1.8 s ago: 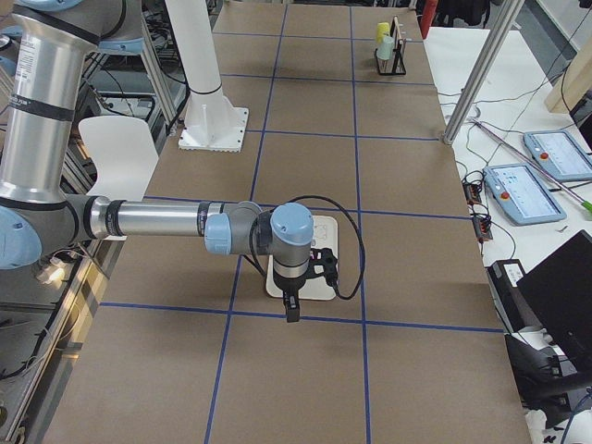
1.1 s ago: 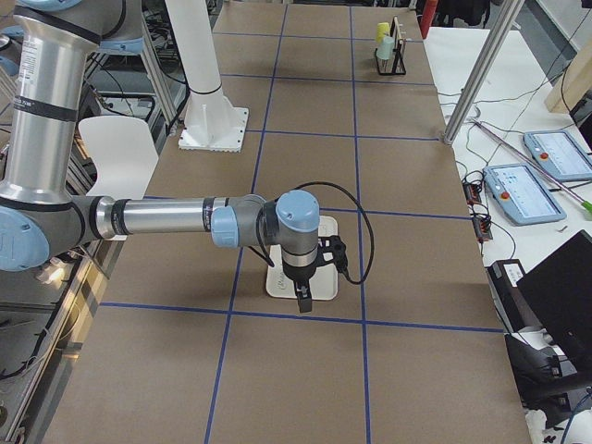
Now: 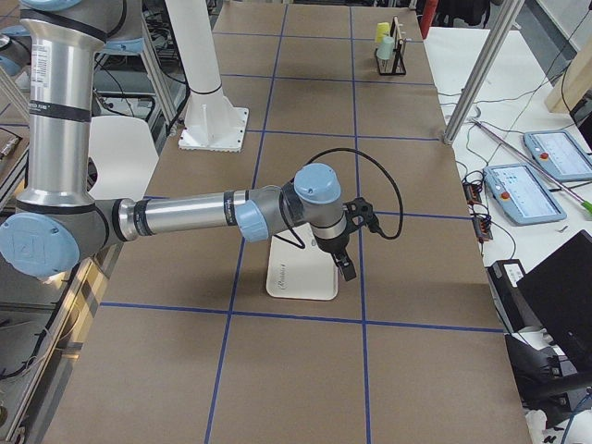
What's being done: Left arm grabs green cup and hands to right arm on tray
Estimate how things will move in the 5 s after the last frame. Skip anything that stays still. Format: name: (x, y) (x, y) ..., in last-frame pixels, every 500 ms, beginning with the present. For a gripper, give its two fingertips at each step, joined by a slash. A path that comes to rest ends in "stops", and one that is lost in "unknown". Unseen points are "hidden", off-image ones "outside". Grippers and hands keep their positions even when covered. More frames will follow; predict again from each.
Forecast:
pale green cup: (386, 48) (386, 48) (386, 48) (386, 48) (386, 48) (386, 48) (386, 48) (388, 44) (390, 40) (391, 36) (389, 26)
robot's left gripper: outside (376, 19)/(370, 25) (386, 26)/(382, 34) (390, 34)/(386, 44) (389, 39)/(385, 49) (389, 41)/(385, 51) (388, 41)/(384, 51) (387, 43)/(384, 52) (389, 42)/(386, 49) (392, 31)/(389, 39) (387, 18)/(385, 23)

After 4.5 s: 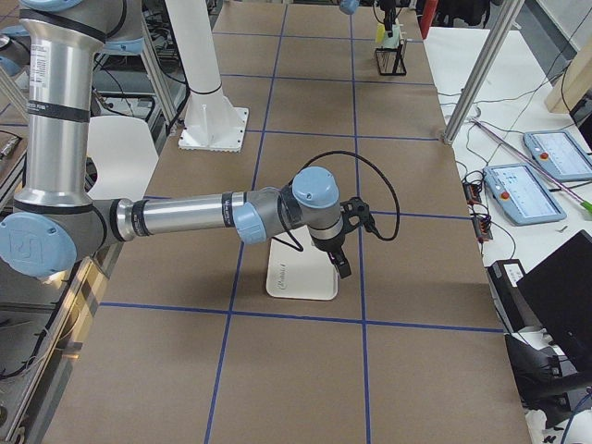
pale green cup: (391, 37) (389, 27) (386, 18) (383, 20) (369, 23) (353, 23) (338, 22) (326, 23) (318, 24) (312, 25) (307, 26)
robot's left gripper: (392, 32)/(389, 39) (388, 19)/(385, 24) (386, 14)/(385, 17) (382, 18)/(381, 20) (369, 22)/(370, 22) (356, 24)/(356, 20) (339, 24)/(340, 17) (327, 24)/(327, 14) (317, 26)/(318, 15) (310, 26)/(311, 15) (308, 30)/(309, 19)
robot's right gripper: (328, 245)/(343, 272) (328, 243)/(343, 270) (330, 226)/(344, 253) (335, 190)/(345, 217) (338, 154)/(345, 181) (334, 115)/(340, 143) (316, 77)/(322, 104) (303, 38)/(309, 61) (302, 19)/(308, 42) (301, 16)/(307, 38) (301, 14)/(307, 37)

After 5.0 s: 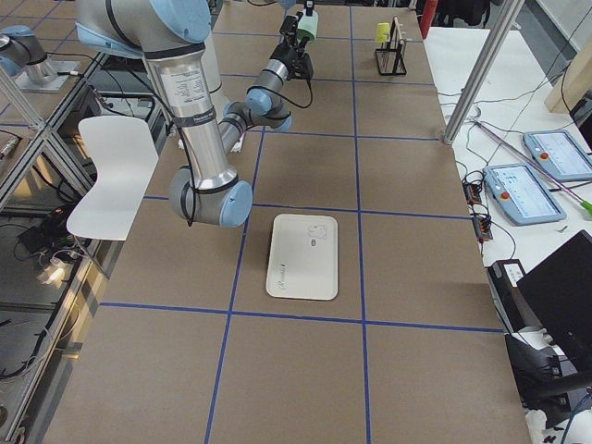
pale green cup: (307, 26) (306, 27) (306, 28) (307, 27) (315, 37) (328, 52) (341, 67) (351, 91) (361, 120) (350, 151) (337, 171)
robot's left gripper: (308, 30)/(308, 19) (306, 32)/(306, 21) (306, 33)/(306, 22) (306, 32)/(306, 21) (315, 30)/(311, 13) (317, 30)/(313, 13) (320, 33)/(317, 17) (329, 46)/(328, 34) (340, 54)/(337, 52) (352, 39)/(349, 46) (354, 17)/(348, 26)
robot's right gripper: (301, 14)/(307, 37) (301, 14)/(307, 36) (303, 13)/(306, 28) (304, 16)/(306, 23) (305, 18)/(305, 19) (317, 29)/(317, 30) (341, 58)/(341, 59) (360, 85)/(360, 86) (365, 116)/(365, 117) (352, 146)/(352, 147) (335, 161)/(335, 161)

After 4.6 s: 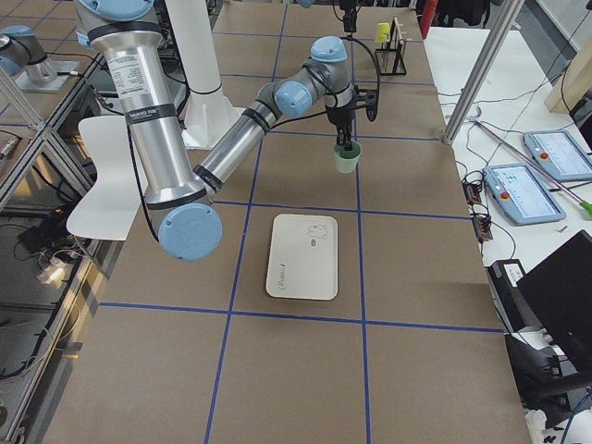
pale green cup: (347, 157) (335, 174) (323, 190) (311, 207) (303, 221) (302, 232) (303, 242) stops
robot's left gripper: (353, 35)/(349, 43) (354, 12)/(347, 22) outside/(342, 4) outside outside outside/(328, 0) outside/(328, 0) outside/(329, 0) outside/(328, 0) outside/(327, 1) outside/(323, 2)
robot's right gripper: (348, 150)/(348, 150) (334, 163)/(334, 164) (326, 174)/(326, 175) (312, 196)/(312, 196) (303, 212)/(302, 212) (303, 226)/(303, 226) (305, 234)/(305, 235) (310, 219)/(310, 235) (321, 220)/(324, 245) (329, 233)/(338, 259) (319, 255)/(328, 283)

